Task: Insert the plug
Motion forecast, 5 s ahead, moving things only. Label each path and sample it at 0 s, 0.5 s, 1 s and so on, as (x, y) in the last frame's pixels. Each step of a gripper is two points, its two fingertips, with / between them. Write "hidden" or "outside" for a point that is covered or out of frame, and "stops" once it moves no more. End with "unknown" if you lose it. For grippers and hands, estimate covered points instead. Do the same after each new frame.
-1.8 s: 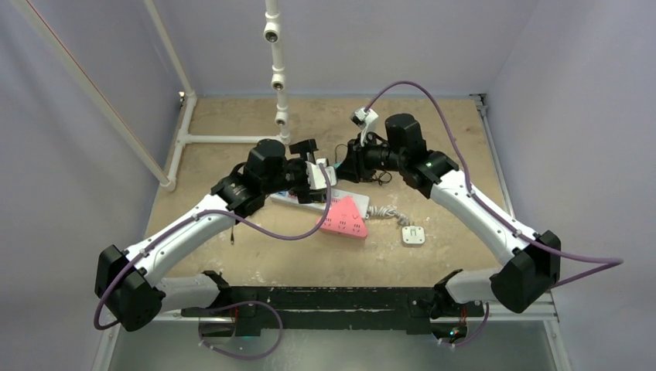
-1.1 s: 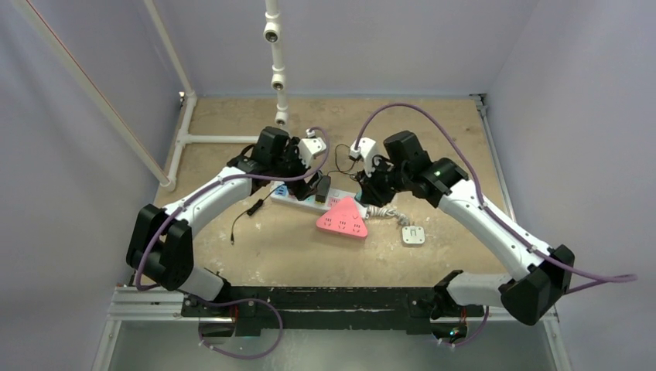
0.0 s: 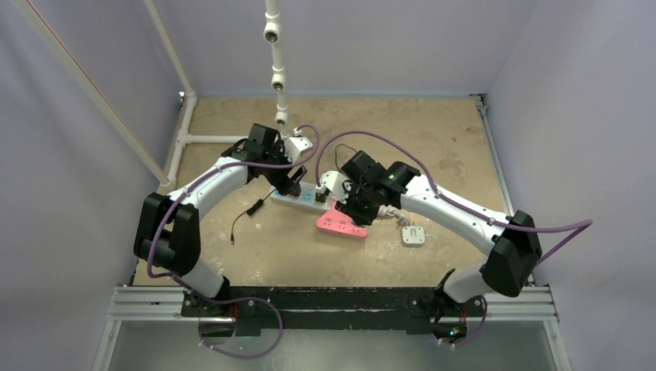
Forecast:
robot's left gripper: (284, 173)/(297, 189) (286, 174)/(295, 187) (286, 174)/(295, 187) (287, 175)/(295, 187) (287, 176)/(296, 187) (288, 176)/(295, 187) (288, 177)/(295, 187) (283, 172)/(296, 189) (283, 162)/(297, 180) (308, 158)/(318, 175) (351, 169)/(355, 185)
robot's right gripper: (357, 221)/(359, 215) (356, 221)/(358, 215) (354, 224)/(356, 218) (354, 225)/(355, 219) (353, 226)/(355, 220) (353, 225)/(355, 219) (352, 228)/(354, 222) (348, 239)/(350, 233) stops

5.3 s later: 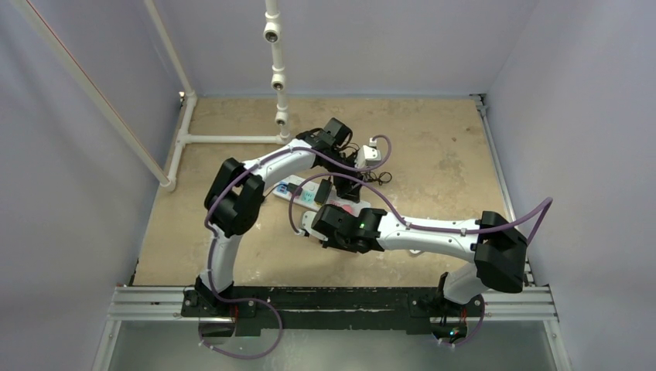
pink triangular socket block: hidden (331, 235) (323, 233) (316, 231) (311, 226) stops
white power strip: (321, 199) (313, 204) (302, 207) (295, 206) (290, 203) stops
black rectangular power adapter: (323, 192) (316, 197) (305, 199) (299, 198) (293, 195) stops
small black corded plug: (293, 190) (285, 197) (273, 201) (269, 201) (262, 196) stops
robot's left gripper: (358, 186)/(360, 201) (344, 191)/(344, 207) (319, 193)/(317, 210) (315, 191)/(313, 208) (306, 186)/(304, 203) stops
robot's right gripper: (346, 242)/(348, 236) (341, 245)/(342, 238) (330, 246)/(331, 239) (327, 245)/(328, 239) (318, 242)/(320, 235) (315, 241)/(316, 235) (314, 242)/(315, 236) (314, 245)/(317, 234) (316, 248)/(319, 232) (320, 244)/(323, 229) (315, 236)/(317, 228)

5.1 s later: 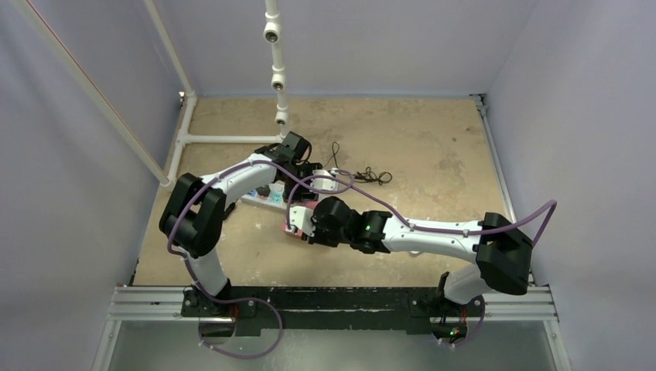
robot's left gripper: (306, 184)/(304, 199) (307, 186)/(305, 198) (305, 188)/(303, 196) (303, 189)/(302, 194) (301, 190)/(300, 193) (300, 190)/(299, 193) (303, 193)/(302, 198) (309, 171)/(312, 197) (309, 134)/(321, 158) (278, 132)/(295, 149) (272, 130)/(290, 149)
robot's right gripper: (315, 236)/(317, 228) (315, 236)/(317, 229) (315, 234)/(316, 226) (313, 233)/(315, 225) (312, 233)/(313, 226) (313, 229)/(315, 222) (330, 231)/(343, 203) (370, 203)/(400, 207) (391, 236)/(419, 252) (402, 235)/(426, 253) (405, 231)/(425, 244)

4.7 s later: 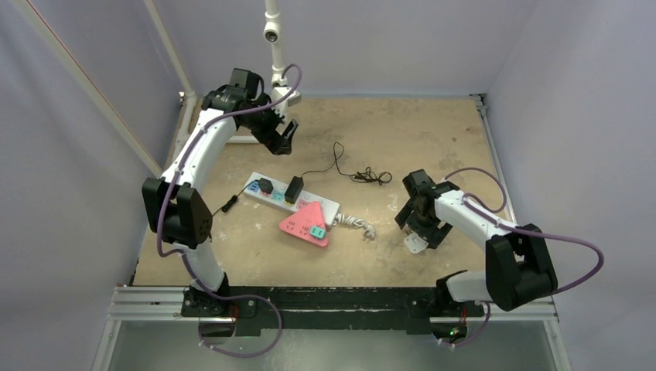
white square plug adapter: (415, 242) (409, 234) (390, 207) (390, 208) (388, 207) (378, 201) stops
robot's left gripper: (274, 135)/(292, 152) (270, 133)/(288, 151) (265, 137)/(284, 155) (263, 138)/(282, 156) (248, 130)/(271, 148) (230, 127)/(256, 146) (248, 142)/(267, 167) (262, 149)/(275, 177) stops
robot's right gripper: (404, 228)/(427, 246) (400, 224)/(422, 235) (375, 189)/(399, 199) (383, 197)/(404, 210) (386, 196)/(402, 208) (387, 198)/(388, 198) (372, 189)/(373, 190) (360, 198)/(381, 206) (363, 197)/(386, 208) stops

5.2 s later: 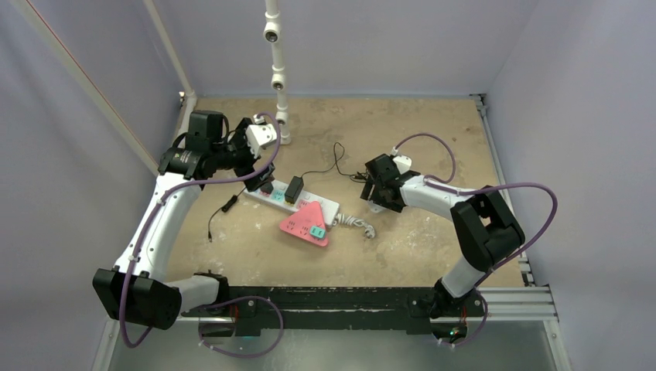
white square plug adapter: (376, 203) (373, 205) (362, 206) (353, 206) (353, 206) (353, 206) (357, 204) (360, 204) (363, 202) (362, 200) (347, 163)
robot's left gripper: (261, 151)/(274, 178) (257, 151)/(273, 177) (254, 159)/(269, 186) (254, 160)/(269, 187) (260, 164)/(274, 191) (262, 164)/(275, 192) (263, 164)/(275, 191) (263, 163)/(275, 191) (263, 163)/(276, 191) (267, 162)/(279, 190) (289, 153)/(298, 184)
robot's right gripper: (368, 197)/(389, 206) (369, 198)/(385, 204) (366, 199)/(371, 200) (371, 208)/(375, 209) (366, 208)/(384, 212) (349, 199)/(372, 201) (341, 207)/(366, 203) (350, 206)/(373, 204) (351, 206)/(371, 203) (350, 201)/(370, 200) (330, 165)/(351, 165)

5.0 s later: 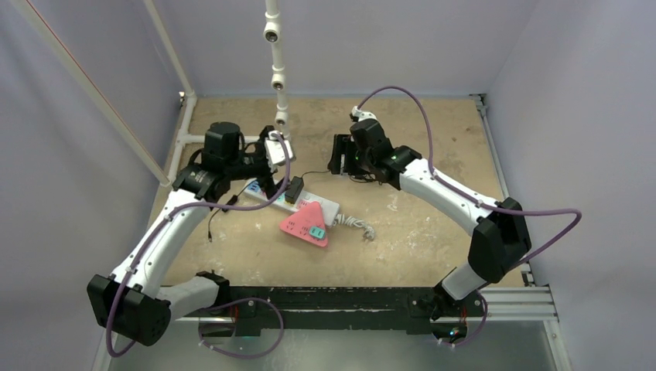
white square plug adapter: (347, 163) (325, 167) (304, 180) (299, 184) (296, 186) (306, 160) (315, 140) (317, 145) (316, 153) (313, 167) (311, 175)
robot's left gripper: (288, 153)/(298, 184) (294, 147)/(301, 181) (296, 170)/(290, 198) (302, 184)/(297, 200) (297, 195)/(295, 198) (313, 157)/(314, 160) (316, 145)/(317, 148) (313, 142)/(318, 159) (313, 142)/(316, 160) (324, 152)/(323, 162) (323, 157)/(321, 169)
robot's right gripper: (331, 165)/(351, 165) (309, 167)/(327, 166) (302, 186)/(312, 181) (290, 201)/(296, 192) (289, 196)/(296, 183) (320, 149)/(327, 131) (322, 146)/(322, 144) (323, 144)/(324, 142) (329, 159)/(329, 156) (322, 173)/(323, 170) (324, 169)/(325, 166)

